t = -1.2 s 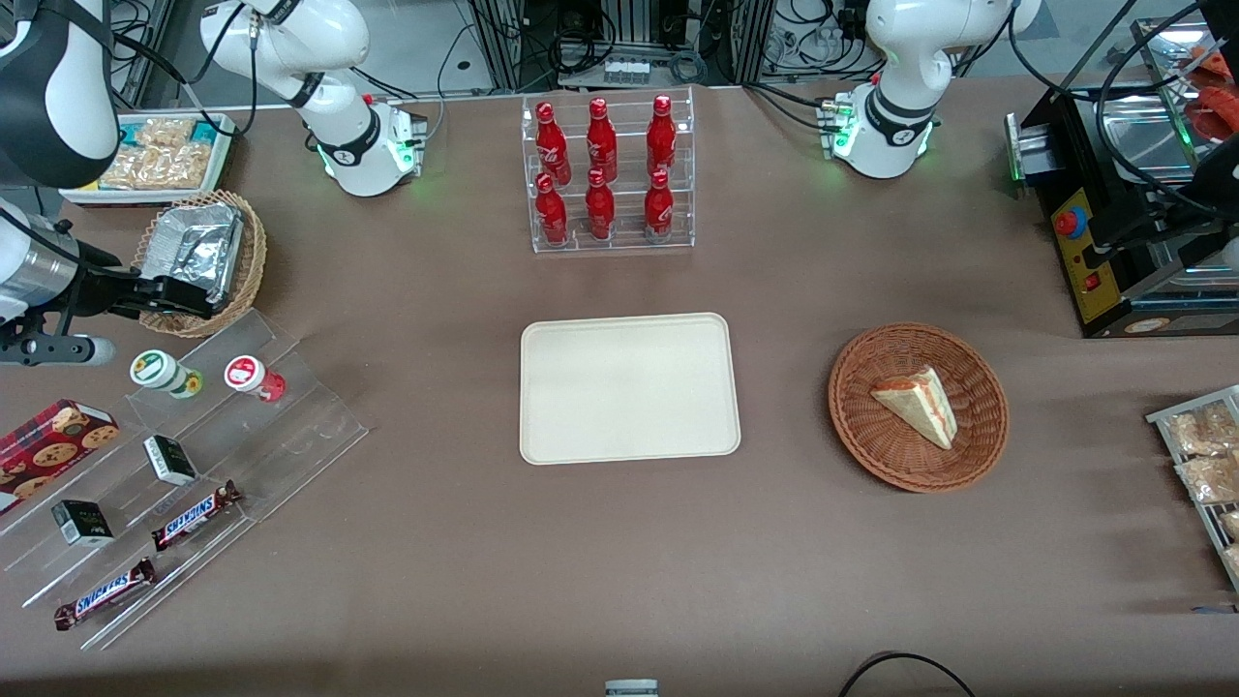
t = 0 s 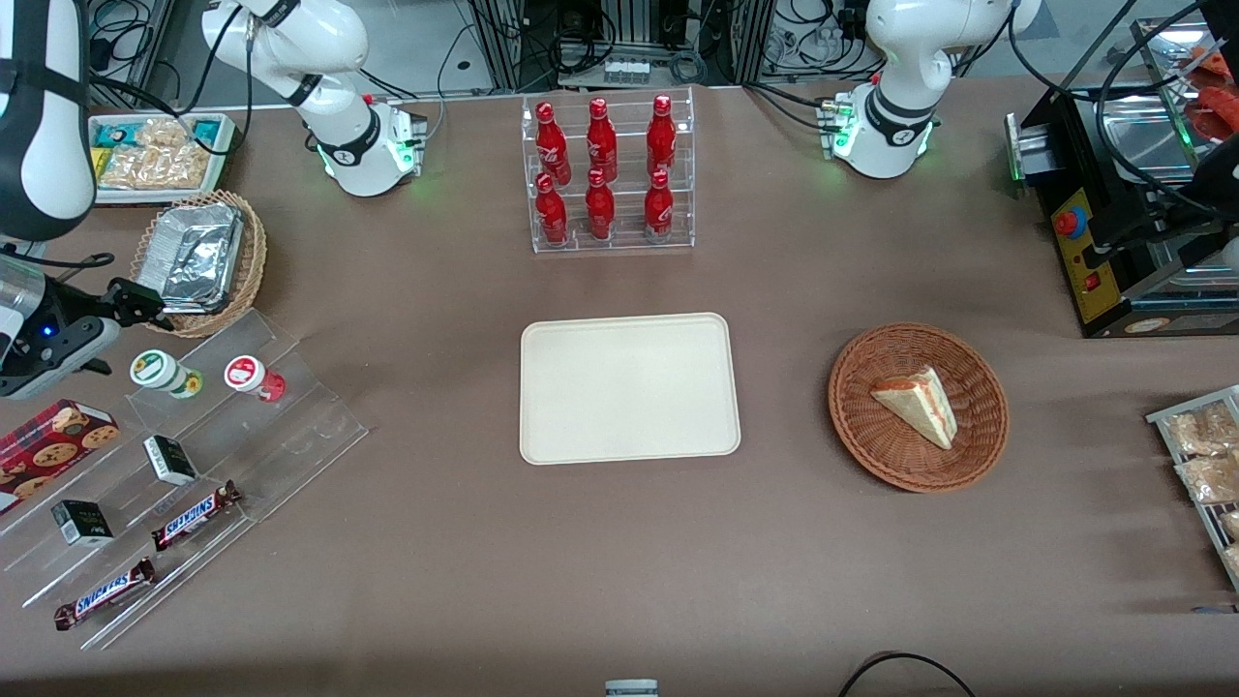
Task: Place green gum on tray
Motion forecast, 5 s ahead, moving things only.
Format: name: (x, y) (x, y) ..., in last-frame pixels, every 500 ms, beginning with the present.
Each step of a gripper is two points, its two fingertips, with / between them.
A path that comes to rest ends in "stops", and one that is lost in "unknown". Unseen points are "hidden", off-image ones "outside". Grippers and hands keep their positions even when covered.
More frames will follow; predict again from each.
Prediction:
green gum bottle with white lid: (167, 374) (167, 374) (167, 374) (167, 374) (187, 381) (275, 379) (397, 374) hidden hidden hidden hidden
gripper: (110, 367)/(168, 328) (112, 388)/(165, 346) (130, 395)/(180, 354) (147, 390)/(177, 364) (154, 395)/(185, 368) (246, 395)/(280, 372) (375, 382)/(409, 365) (492, 381)/(526, 372) (571, 371)/(603, 366) (599, 374)/(630, 372) (602, 379)/(633, 377)

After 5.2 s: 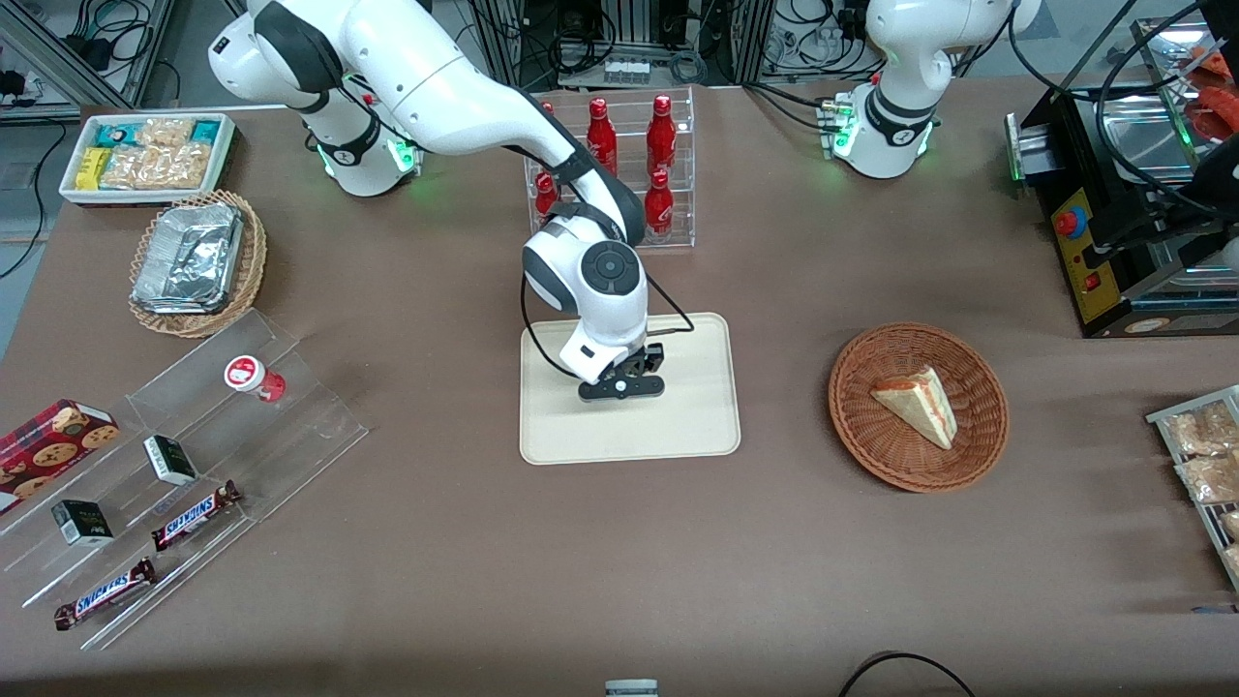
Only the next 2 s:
gripper: (605, 380)/(636, 377) (593, 384)/(643, 379) (571, 383)/(624, 376) (470, 395)/(529, 382) (332, 410)/(396, 399)

